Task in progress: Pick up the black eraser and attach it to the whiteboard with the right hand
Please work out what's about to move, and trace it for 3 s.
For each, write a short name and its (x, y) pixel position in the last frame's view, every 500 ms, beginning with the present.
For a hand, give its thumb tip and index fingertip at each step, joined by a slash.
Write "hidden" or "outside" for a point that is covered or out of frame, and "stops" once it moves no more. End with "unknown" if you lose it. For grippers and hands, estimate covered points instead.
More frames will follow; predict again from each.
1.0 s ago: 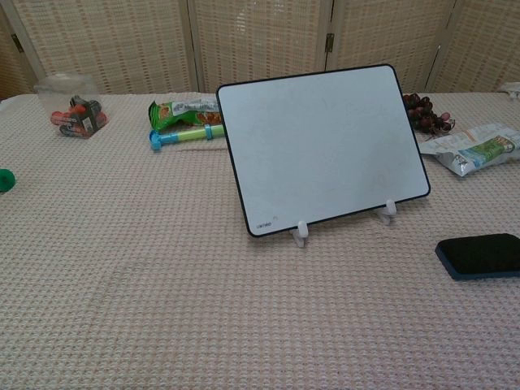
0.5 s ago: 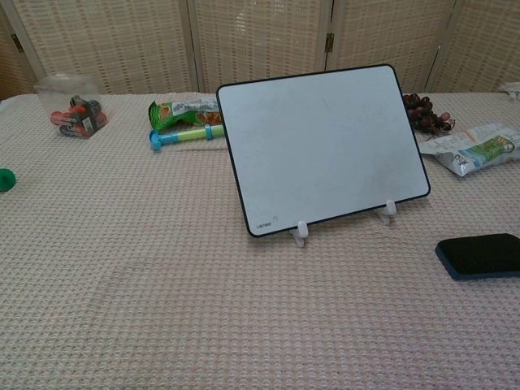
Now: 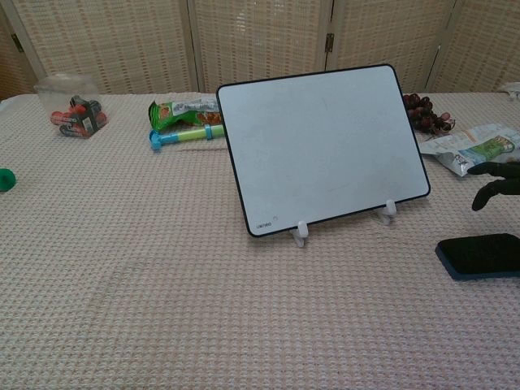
black eraser with blue base: (483, 257) (483, 257) (478, 235) (437, 160) (390, 120) (376, 119) (370, 119)
right robot hand: (518, 253)/(475, 208) (510, 275)/(469, 231) (498, 251)/(473, 217) (452, 178)/(436, 141) (402, 137)/(391, 97) (387, 134)/(372, 69) (424, 142)/(405, 55)

